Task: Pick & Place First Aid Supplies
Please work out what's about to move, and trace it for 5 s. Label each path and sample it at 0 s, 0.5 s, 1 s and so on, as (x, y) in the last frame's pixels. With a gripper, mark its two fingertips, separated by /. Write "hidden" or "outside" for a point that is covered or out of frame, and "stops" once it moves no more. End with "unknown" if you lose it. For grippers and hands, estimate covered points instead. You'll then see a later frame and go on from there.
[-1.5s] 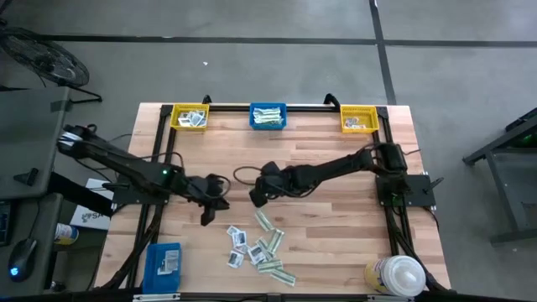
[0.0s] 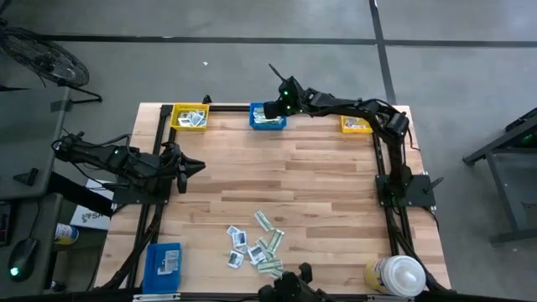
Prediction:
robot's left gripper: (205, 163)/(206, 166) (204, 161)/(205, 163) (205, 164)/(206, 166) (205, 171)/(206, 173) (205, 178)/(205, 181) (204, 181)/(204, 184) stops
robot's right gripper: (272, 109)/(272, 109) (272, 110)/(273, 110) (270, 109)/(276, 108) (265, 119)/(269, 117) (263, 155)/(267, 151) (265, 179)/(270, 175) (275, 202)/(279, 198) (278, 232)/(281, 225) (271, 237)/(271, 230) (268, 230)/(267, 224) (268, 234)/(265, 227)

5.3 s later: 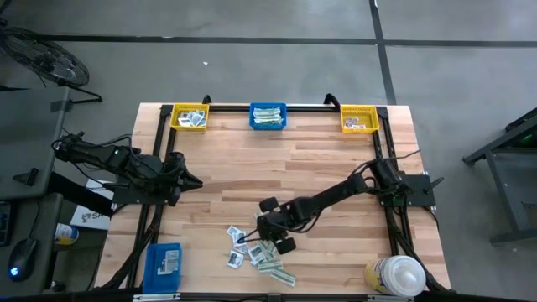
green wrapped bandage: (263, 221) (261, 210) (258, 199) (257, 176) (258, 133) (261, 121) (264, 117) stops
robot's left gripper: (202, 183)/(202, 186) (203, 183)/(203, 185) (203, 183)/(203, 185) (203, 183)/(203, 185) (203, 179)/(204, 181) (204, 168)/(205, 170) (203, 160)/(204, 161) (202, 158)/(203, 159) (202, 159)/(204, 160) (204, 171)/(204, 172) (203, 180)/(203, 183)
robot's right gripper: (269, 234)/(266, 228) (271, 232)/(271, 232) (265, 224)/(265, 224) (257, 184)/(257, 184) (267, 143)/(267, 143) (272, 120)/(272, 120) (274, 117)/(274, 117) (272, 117)/(270, 114) (279, 114)/(277, 106) (276, 147)/(279, 141) (274, 199)/(277, 192)

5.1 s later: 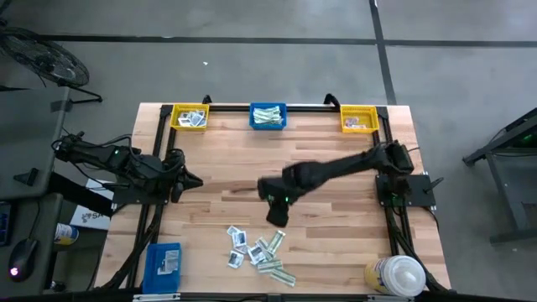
green wrapped bandage: (275, 242) (275, 242) hidden hidden hidden hidden hidden hidden hidden (269, 118) (268, 117)
robot's left gripper: (203, 181)/(203, 183) (202, 183)/(203, 185) (201, 184)/(201, 186) (200, 184)/(201, 186) (199, 184)/(200, 187) (199, 185)/(200, 187) (200, 181)/(201, 183) (201, 174)/(202, 176) (201, 170)/(202, 172) (201, 171)/(202, 173) (201, 175)/(202, 177)
robot's right gripper: (276, 208)/(278, 201) (279, 230)/(283, 224) (280, 239)/(284, 233) (281, 238)/(284, 233) (283, 233)/(283, 233) (273, 203)/(273, 203) (264, 143)/(264, 143) (275, 110)/(275, 110) (274, 111)/(274, 111) (270, 112)/(276, 112) (274, 125)/(279, 123)

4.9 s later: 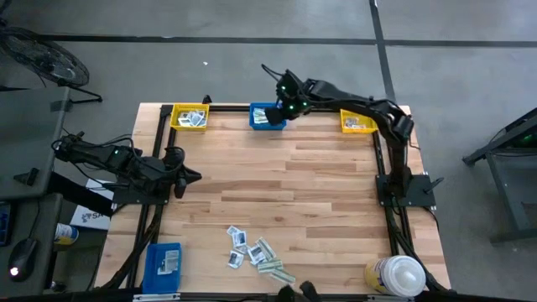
robot's right gripper: (272, 121)/(279, 119) (281, 166)/(286, 161) (279, 206)/(284, 202) (279, 247)/(276, 240) (274, 256)/(270, 249) (274, 256)/(269, 250) (275, 259)/(272, 254) (276, 254)/(276, 254) (277, 240)/(277, 240) (271, 194)/(271, 194) (263, 133)/(263, 133)

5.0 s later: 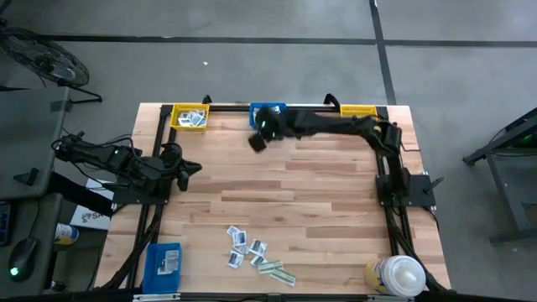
robot's left gripper: (201, 165)/(202, 167) (199, 157)/(201, 159) (199, 155)/(200, 156) (199, 155)/(200, 157) (200, 165)/(201, 167) (199, 180)/(200, 182) (199, 184)/(199, 186) stops
robot's right gripper: (263, 133)/(263, 133) (267, 114)/(267, 114) (269, 113)/(270, 113) (261, 108)/(267, 106) (249, 121)/(252, 119) (267, 189)/(271, 185) (278, 233)/(285, 229) (279, 264)/(285, 260) (278, 265)/(285, 262) (276, 269)/(283, 266) (277, 267)/(280, 266)

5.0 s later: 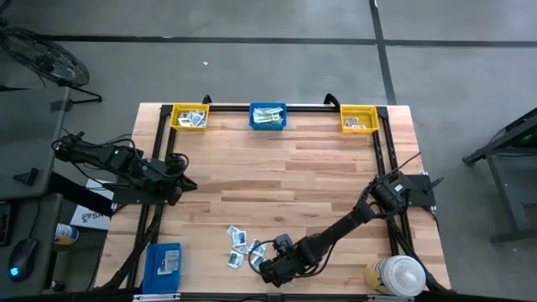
green wrapped bandage: hidden hidden (267, 270) (267, 270) (266, 273) (267, 274) (266, 274) (265, 276) (264, 276) (264, 273) (260, 233)
robot's right gripper: (277, 267)/(280, 266) (279, 263)/(279, 263) (273, 253)/(273, 253) (271, 260)/(277, 253) (266, 266)/(273, 258) (273, 268)/(279, 260) (274, 271)/(279, 263) (274, 275)/(277, 269) (271, 271)/(272, 270) (272, 268)/(272, 268) (268, 240)/(268, 240)

